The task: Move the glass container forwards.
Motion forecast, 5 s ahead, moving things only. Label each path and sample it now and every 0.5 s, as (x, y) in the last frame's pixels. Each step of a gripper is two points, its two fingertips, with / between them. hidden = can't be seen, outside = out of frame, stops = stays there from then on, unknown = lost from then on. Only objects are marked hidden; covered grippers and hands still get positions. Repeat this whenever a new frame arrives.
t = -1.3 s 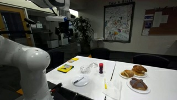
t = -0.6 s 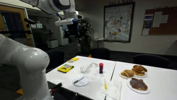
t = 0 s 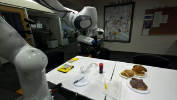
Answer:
clear glass bowl: (85, 69) (85, 69) (85, 69) (85, 69) (85, 69) (85, 69) (85, 69) (85, 69) (85, 69) (84, 69) (79, 68)
gripper: (98, 54)/(90, 52) (100, 57)/(93, 53) (95, 59)/(88, 55) (97, 65)/(90, 60) (97, 66)/(90, 62) (95, 67)/(88, 65) (96, 67)/(89, 65) (92, 68)/(86, 66) (91, 71)/(86, 69) (89, 71)/(88, 70) (87, 69)/(86, 68)

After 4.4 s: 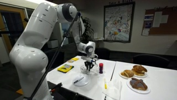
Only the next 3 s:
clear glass bowl: (85, 69) (80, 68) (76, 66) (72, 66) (71, 69) (71, 72) (71, 75)
gripper: (90, 71)/(87, 70) (88, 69)/(87, 69) (82, 66)/(82, 66) (76, 66)/(76, 66) (74, 70)/(73, 70) (77, 72)/(76, 72) (80, 70)/(75, 70)

